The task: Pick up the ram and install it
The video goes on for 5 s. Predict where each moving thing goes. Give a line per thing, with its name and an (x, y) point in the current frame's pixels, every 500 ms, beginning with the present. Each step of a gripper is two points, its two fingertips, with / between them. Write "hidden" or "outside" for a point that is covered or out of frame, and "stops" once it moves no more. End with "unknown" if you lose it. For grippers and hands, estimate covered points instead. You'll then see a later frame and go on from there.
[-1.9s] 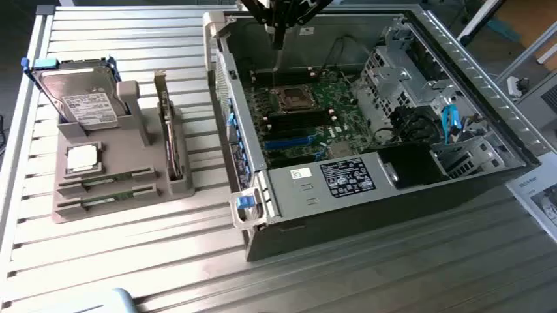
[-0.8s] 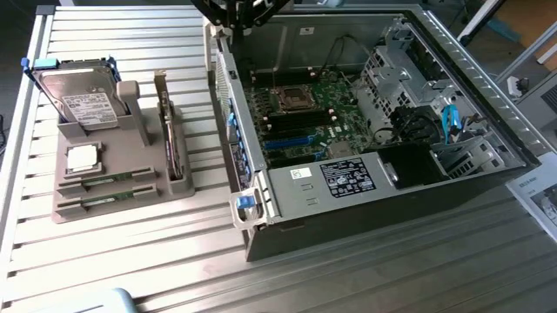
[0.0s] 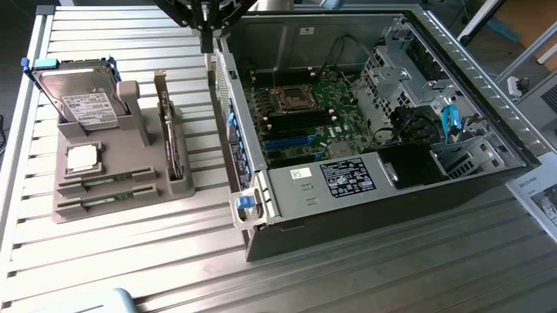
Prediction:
gripper: (205, 92)/(205, 92) (186, 91)/(185, 91) (170, 91)/(170, 91) (146, 90)/(146, 90) (124, 89)/(124, 89) (111, 88)/(110, 88) (109, 88)/(109, 88) (109, 88)/(109, 88) (108, 89)/(108, 89) (106, 93)/(105, 93) (103, 98)/(103, 98)

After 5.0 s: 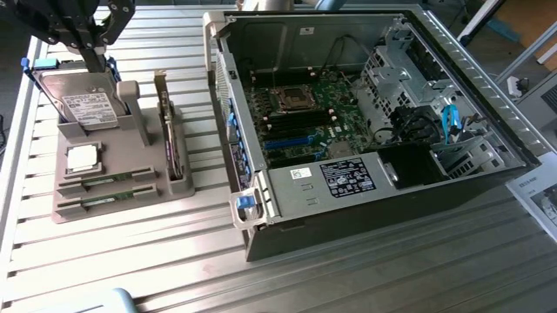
gripper: (103, 98)/(103, 98) (100, 103)/(100, 103) (97, 108)/(97, 108) (92, 116)/(92, 116) (83, 131)/(83, 131) (73, 149)/(72, 149) stops

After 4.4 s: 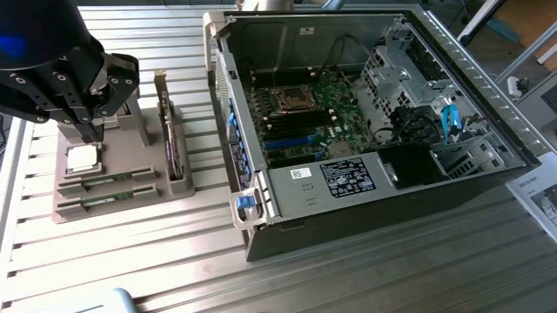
gripper: (72, 150)/(72, 150) (72, 152)/(72, 152) (72, 152)/(72, 153) (72, 153)/(71, 153) (71, 154)/(70, 155) (70, 155)/(69, 155) (68, 155)/(68, 156) (67, 156)/(67, 157) stops

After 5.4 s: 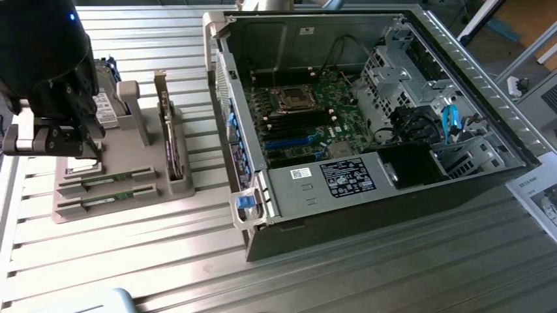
gripper: (69, 153)/(60, 165) (74, 156)/(61, 173) (77, 162)/(64, 179) (81, 166)/(69, 183) (87, 166)/(76, 182) (91, 171)/(80, 187) (92, 174)/(83, 190) (93, 177)/(85, 192) (93, 178)/(85, 194) (91, 180)/(84, 196) (86, 183)/(79, 199)

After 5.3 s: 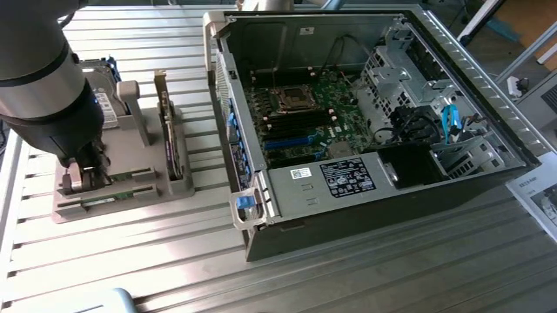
gripper: (87, 187)/(81, 203) (88, 194)/(82, 209) (87, 203)/(81, 219) (89, 211)/(85, 226) (93, 217)/(89, 233) (95, 217)/(91, 232) (95, 217)/(91, 232) (93, 223)/(92, 225) (93, 223)/(92, 225) (91, 219)/(90, 221) (86, 213)/(86, 215)

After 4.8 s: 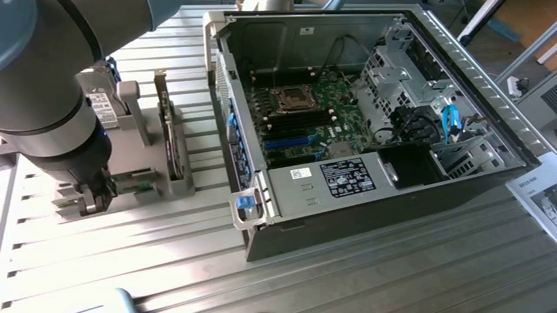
green RAM stick: (103, 196) (95, 186) (83, 174) (72, 163) (62, 152) (50, 139) (44, 132) (58, 126) (97, 121) (124, 118) (154, 116)
gripper: (88, 216)/(88, 218) (82, 206)/(81, 209) (73, 191)/(72, 194) (64, 178)/(63, 180) (56, 165)/(55, 167) (45, 149)/(44, 151) (36, 134)/(35, 137) (48, 134)/(46, 137) (86, 136)/(86, 138) (112, 137)/(112, 140) (140, 139)/(140, 142)

